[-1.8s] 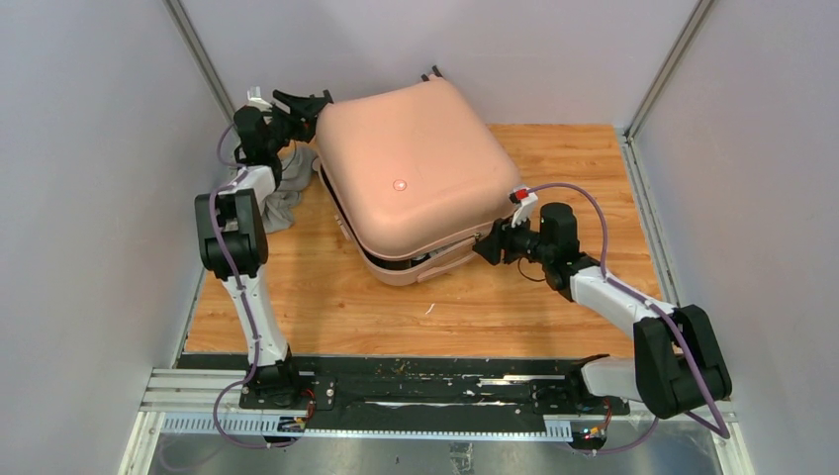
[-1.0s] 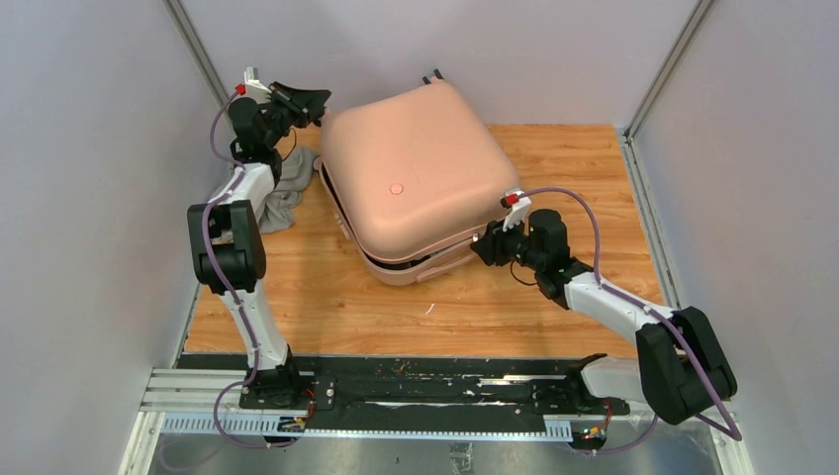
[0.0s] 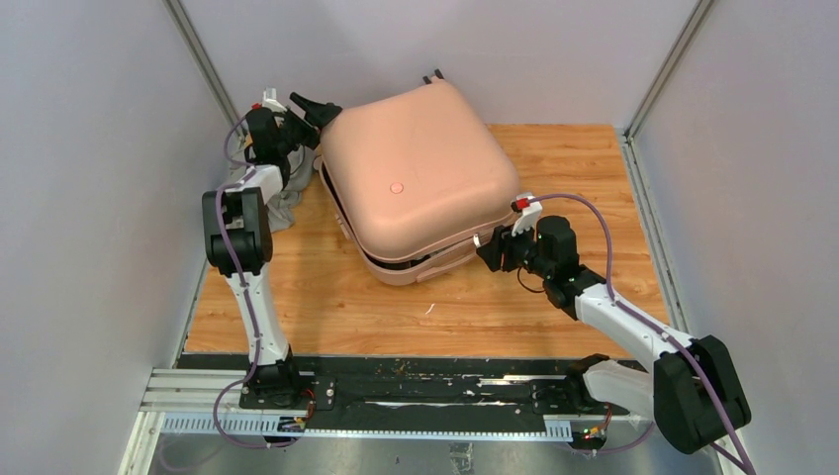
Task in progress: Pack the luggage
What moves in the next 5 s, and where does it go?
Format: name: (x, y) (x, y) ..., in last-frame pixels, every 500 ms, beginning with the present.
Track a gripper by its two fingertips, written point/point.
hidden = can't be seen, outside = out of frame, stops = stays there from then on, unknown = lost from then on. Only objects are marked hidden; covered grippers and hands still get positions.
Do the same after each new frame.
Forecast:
robot's left gripper: (332, 127)/(340, 108) (331, 121)/(337, 106) (328, 113)/(333, 102) (340, 97)/(340, 97) (339, 98)/(339, 97) (316, 119)/(325, 99) (333, 127)/(343, 109) (338, 112)/(341, 103) (347, 103)/(347, 102) (348, 112)/(348, 112) (324, 122)/(327, 114)
robot's right gripper: (478, 250)/(492, 244) (484, 244)/(497, 239) (476, 247)/(490, 241) (470, 248)/(481, 243) (473, 247)/(474, 246) (473, 246)/(475, 246) (474, 246)/(476, 246) (474, 247)/(476, 246) (474, 247)/(475, 246) stops

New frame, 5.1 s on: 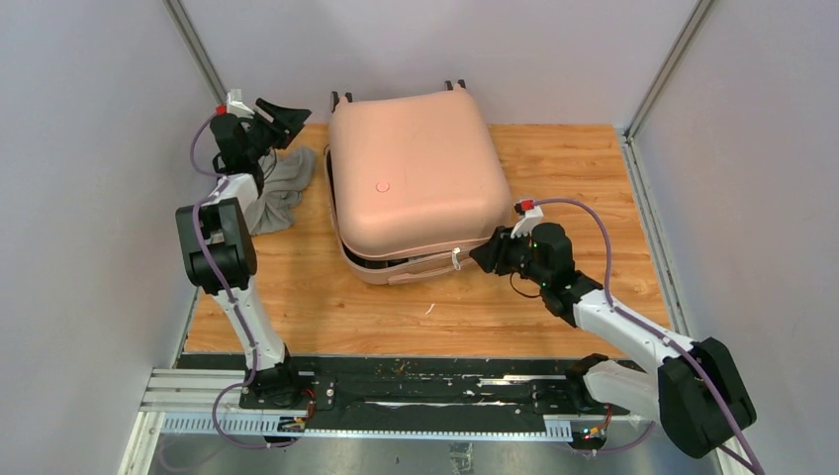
pink hard-shell suitcase: (414, 182) (422, 179) (432, 175) (435, 175) (434, 175) (434, 175) (440, 174) (446, 173) stops
robot's left gripper: (305, 123)/(311, 112) (323, 132)/(332, 115) (331, 161)/(339, 146) (322, 143)/(334, 137) (301, 112)/(331, 130) (313, 115)/(335, 144) (340, 120)/(356, 148) (365, 169)/(373, 193) (381, 220)/(385, 241) (381, 231)/(378, 248) (401, 251)/(401, 255)
robot's right gripper: (471, 251)/(481, 250) (484, 247)/(492, 250) (513, 222)/(519, 226) (527, 214)/(536, 220) (529, 217)/(538, 223) (527, 218)/(536, 224) (528, 219)/(537, 225) (542, 213)/(550, 220) (533, 217)/(541, 223) (526, 228)/(534, 233) (488, 257)/(501, 265)

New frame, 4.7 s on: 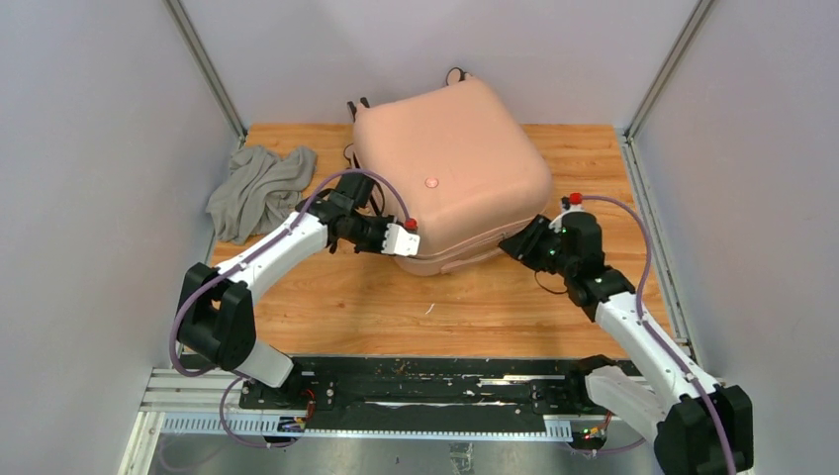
pink hard-shell suitcase: (448, 173) (452, 177) (455, 179) (460, 181) (465, 182) (465, 182) (467, 183) (474, 188) (480, 192) stops
robot's left gripper: (390, 241)/(389, 249) (407, 257)/(407, 261) (401, 253)/(399, 283) (340, 163)/(349, 201) (345, 143)/(347, 183) (357, 131)/(358, 169) (353, 136)/(353, 175) (347, 140)/(345, 180) (371, 147)/(364, 184) (378, 139)/(369, 174) (377, 148)/(372, 168)
robot's right gripper: (502, 242)/(510, 247) (499, 255)/(512, 264) (503, 253)/(509, 258) (530, 258)/(530, 258) (559, 249)/(562, 251) (523, 251)/(532, 261) (519, 257)/(522, 259) (549, 260)/(550, 261) (555, 245)/(565, 255) (580, 230)/(589, 245) (572, 232)/(577, 246)

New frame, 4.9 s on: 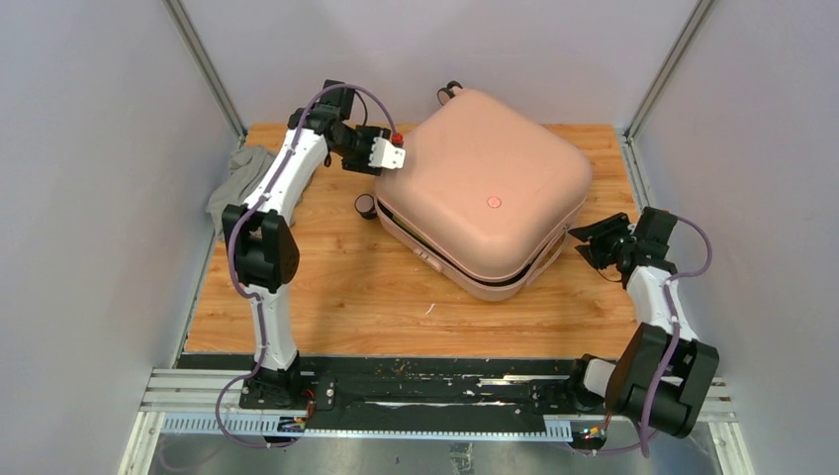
pink hard-shell suitcase: (480, 192) (478, 190) (473, 188) (452, 184) stops
robot's left gripper: (377, 147)/(373, 168) (374, 148)/(372, 165) (369, 149)/(367, 164) (340, 152)/(340, 166) (339, 151)/(338, 164) (335, 154)/(335, 154) (345, 151)/(345, 151) (326, 144)/(324, 180) (342, 149)/(336, 184) (349, 158)/(345, 175) (352, 157)/(348, 177)
robot's right gripper: (573, 231)/(578, 245) (569, 229)/(576, 239) (558, 219)/(565, 225) (531, 217)/(540, 222) (538, 209)/(547, 213) (536, 208)/(541, 212) (532, 211)/(536, 216) (532, 212)/(538, 219) (535, 211)/(540, 217) (541, 208)/(545, 213) (542, 208)/(547, 215)

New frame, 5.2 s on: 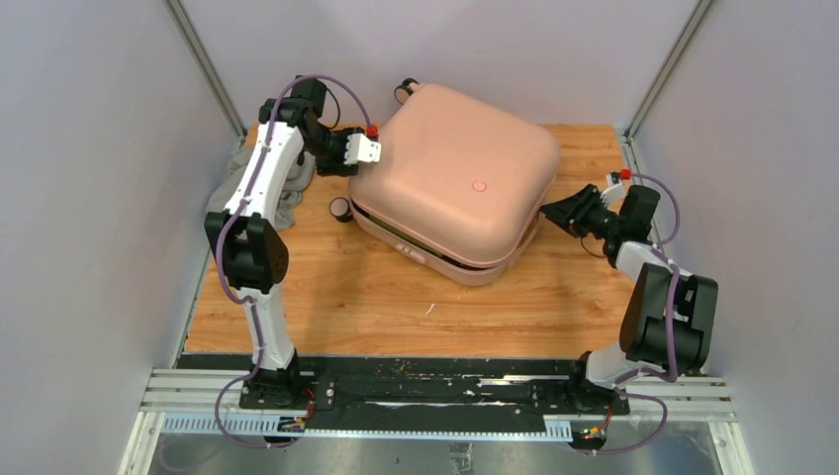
robot's left gripper: (351, 155)/(348, 175) (350, 143)/(347, 164) (355, 144)/(353, 166) (356, 142)/(354, 164) (364, 141)/(364, 141) (351, 154)/(351, 154) (333, 159)/(333, 175) (336, 152)/(330, 190) (354, 155)/(346, 186) (352, 164)/(347, 183) (348, 167)/(344, 185)
robot's right gripper: (542, 207)/(547, 214) (538, 204)/(542, 211) (535, 223)/(541, 230) (528, 226)/(534, 233) (526, 228)/(533, 235) (536, 215)/(544, 221) (565, 201)/(574, 207) (552, 197)/(560, 202) stops

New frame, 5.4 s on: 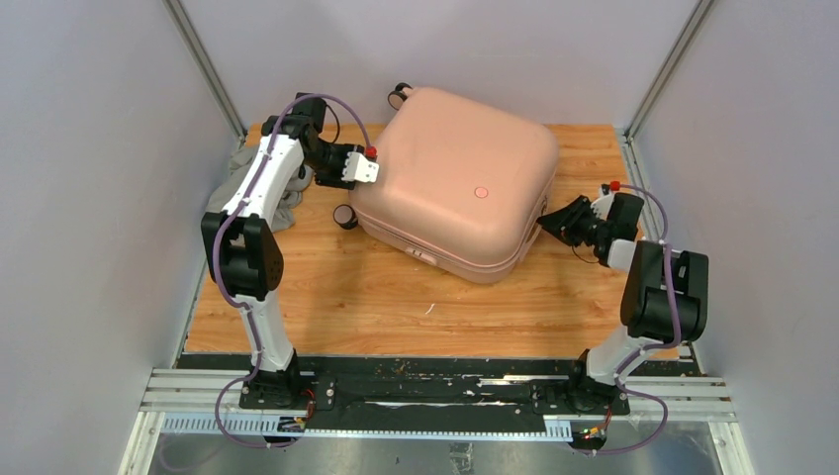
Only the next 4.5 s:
robot's right gripper: (538, 219)/(543, 224) (535, 225)/(535, 225) (521, 236)/(526, 240) (534, 211)/(546, 213) (530, 205)/(541, 205) (523, 204)/(536, 201) (526, 196)/(538, 193) (530, 188)/(533, 187) (531, 186)/(531, 186) (522, 203)/(522, 203)

